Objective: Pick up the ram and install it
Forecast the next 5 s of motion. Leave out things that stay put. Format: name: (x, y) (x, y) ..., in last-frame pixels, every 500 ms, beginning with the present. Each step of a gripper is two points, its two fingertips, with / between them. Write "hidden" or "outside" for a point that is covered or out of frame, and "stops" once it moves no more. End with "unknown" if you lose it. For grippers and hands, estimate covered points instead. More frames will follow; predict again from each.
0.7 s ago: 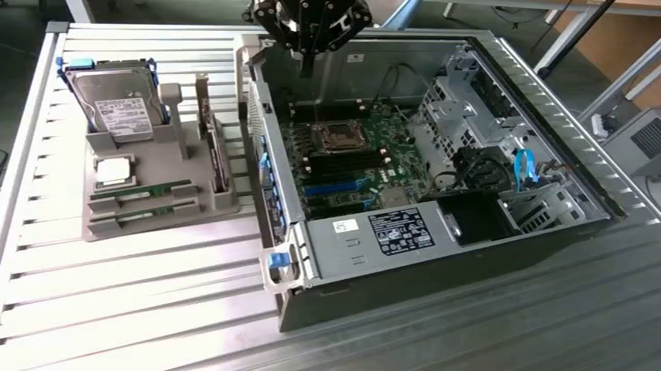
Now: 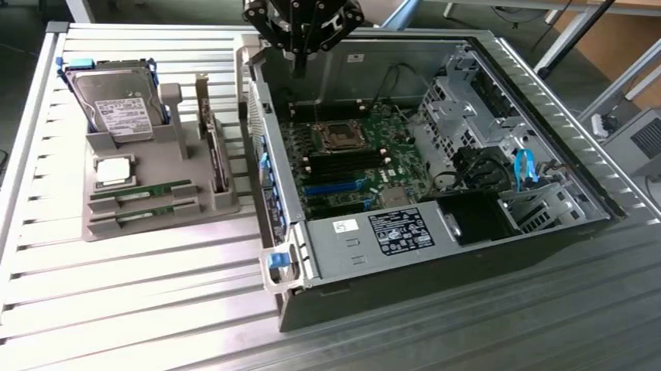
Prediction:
black robot gripper: (295, 76)/(302, 76) (289, 76)/(295, 76) (281, 77)/(288, 77) (274, 77)/(280, 77) (262, 78)/(269, 78) (251, 78)/(257, 78) (239, 79)/(245, 79) (226, 79)/(233, 79) (210, 80)/(217, 80) (197, 80)/(204, 80) (188, 80)/(196, 80)

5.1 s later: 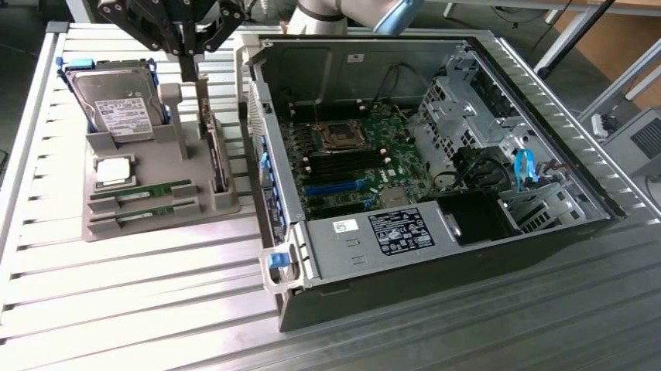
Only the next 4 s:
black robot gripper: (186, 80)/(194, 80) (176, 81)/(184, 81) (166, 82)/(175, 82) (157, 82)/(165, 82) (151, 84)/(159, 84) (151, 88)/(159, 88) (151, 92)/(159, 92) (151, 96)/(159, 96) (151, 99)/(159, 99)

